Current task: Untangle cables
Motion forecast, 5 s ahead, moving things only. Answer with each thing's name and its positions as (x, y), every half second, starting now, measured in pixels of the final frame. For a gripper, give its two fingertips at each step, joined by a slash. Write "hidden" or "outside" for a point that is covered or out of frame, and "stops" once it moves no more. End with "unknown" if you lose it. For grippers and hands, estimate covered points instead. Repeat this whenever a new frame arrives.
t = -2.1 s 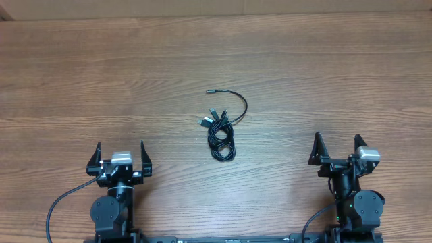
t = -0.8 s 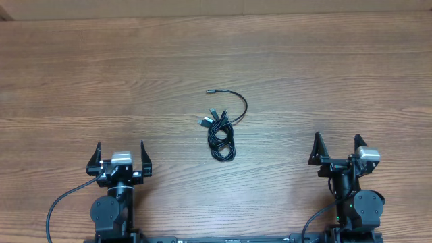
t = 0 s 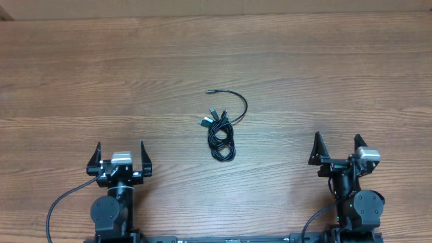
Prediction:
robot's left gripper: (102, 143)/(141, 142) (102, 144)/(140, 142) (105, 146)/(143, 144) (107, 146)/(147, 149) (117, 132)/(155, 140) (149, 115)/(182, 130) (180, 112)/(211, 124) (196, 128)/(211, 130) (202, 126)/(217, 128) (201, 127)/(218, 128) (206, 129)/(214, 129)

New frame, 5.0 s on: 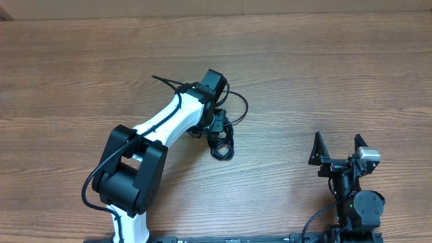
black cable bundle: (222, 129) (221, 127) (220, 124) (226, 116) (232, 108) (240, 107) (247, 105) (254, 103) (260, 102) (268, 101) (279, 100)
robot's left gripper: (206, 129)/(214, 129) (212, 126)/(212, 126) (210, 119)/(210, 119) (197, 103)/(198, 102) (211, 107)/(211, 107) (223, 111)/(223, 111) (228, 106)/(229, 106) (241, 113)/(241, 113) (245, 112)/(245, 112) (247, 109)/(247, 109) (264, 108)/(264, 108)
robot's right gripper: (317, 135)/(353, 136) (317, 135)/(353, 136) (317, 135)/(353, 136) (317, 135)/(353, 136) (317, 135)/(353, 136) (303, 139)/(336, 132) (299, 148)/(331, 137) (294, 152)/(323, 137) (278, 150)/(293, 123) (277, 158)/(287, 128) (274, 143)/(284, 121)

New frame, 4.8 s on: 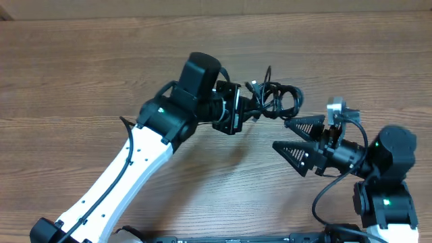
black cable bundle: (275, 99) (284, 101) (288, 103) (289, 102) (289, 102) (287, 103) (281, 99) (274, 94) (271, 93) (278, 99) (278, 95)
robot's left gripper: (259, 107)/(259, 107) (267, 111)/(267, 110) (271, 112)/(271, 111) (271, 112)/(271, 112) (269, 110)/(269, 109) (266, 95)/(266, 94) (261, 78)/(261, 78) (255, 73)/(255, 73) (251, 83)/(251, 82) (261, 87)/(261, 87) (268, 90)/(268, 90)
robot's right gripper: (275, 145)/(284, 123) (277, 134)/(284, 121) (277, 126)/(282, 119) (281, 119)/(281, 119) (280, 120)/(280, 120) (277, 128)/(277, 128) (276, 132)/(276, 132) (272, 145)/(277, 126) (272, 139)/(277, 125) (266, 131)/(272, 122) (269, 116)/(277, 112)

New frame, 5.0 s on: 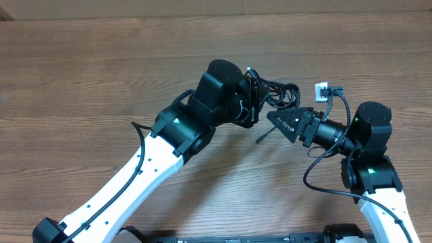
black cable bundle: (278, 95) (283, 92) (287, 91) (283, 93) (265, 104) (253, 106) (245, 87) (245, 88) (277, 90) (281, 96) (285, 102)
robot's left gripper: (268, 90)/(268, 90) (274, 95)/(274, 95) (276, 97)/(276, 97) (273, 94)/(273, 94) (248, 75)/(248, 75) (242, 73)/(243, 73) (235, 68)/(236, 68) (243, 67)/(243, 67) (281, 86)/(282, 86) (288, 88)/(288, 88) (290, 95)/(290, 95)
robot's right gripper: (269, 116)/(277, 112) (275, 105)/(280, 104) (279, 102)/(280, 101) (278, 105)/(278, 105) (270, 118)/(270, 118) (266, 135)/(266, 135) (268, 151)/(265, 144) (265, 137)/(268, 121) (276, 116)/(286, 109) (280, 115)/(286, 108) (280, 116)/(280, 116)

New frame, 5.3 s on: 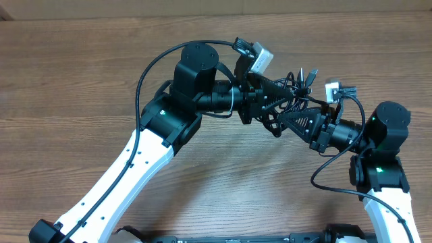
black cable bundle: (287, 105) (286, 105) (285, 106) (284, 111) (285, 113) (283, 116) (278, 119) (278, 119) (278, 120) (277, 123) (276, 114)
robot's left gripper: (290, 94)/(291, 96) (254, 78)/(274, 93) (241, 82)/(247, 103) (258, 96)/(257, 123) (248, 87)/(249, 114) (258, 95)/(259, 117) (254, 94)/(256, 109) (258, 98)/(259, 116) (260, 100)/(260, 118) (269, 112)/(268, 126) (271, 116)/(271, 116)
robot's right gripper: (280, 116)/(280, 116) (279, 122)/(279, 122) (281, 125)/(281, 125) (281, 127)/(281, 127) (283, 131)/(283, 131) (280, 134)/(280, 134) (276, 138)/(276, 138) (276, 139)/(276, 138) (276, 139)/(276, 138) (276, 139)/(276, 139) (276, 136)/(276, 136)

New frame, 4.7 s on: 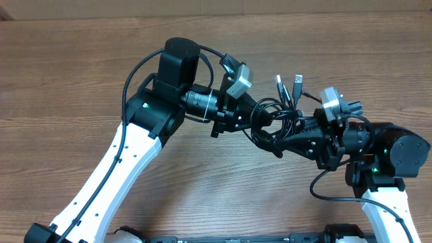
black cable bundle: (277, 121) (276, 110) (271, 112) (270, 114) (271, 119) (274, 109) (274, 108) (275, 111) (275, 111) (274, 113) (273, 115)
robot's left gripper: (271, 121)/(271, 122) (265, 100)/(265, 100) (230, 100)/(231, 100) (226, 121)/(227, 120) (223, 110)/(251, 97) (231, 89)/(252, 100) (221, 73)/(236, 90) (242, 83)/(255, 104) (240, 82)/(257, 95) (242, 81)/(261, 95) (246, 88)/(258, 106)
robot's right gripper: (276, 138)/(276, 138) (275, 128)/(275, 128) (275, 129)/(275, 129) (275, 129)/(275, 129) (275, 129)/(275, 129) (276, 119)/(276, 118) (276, 117)/(276, 117) (276, 118)/(276, 118) (276, 120)/(276, 120) (275, 122)/(275, 121) (275, 124)/(275, 124)

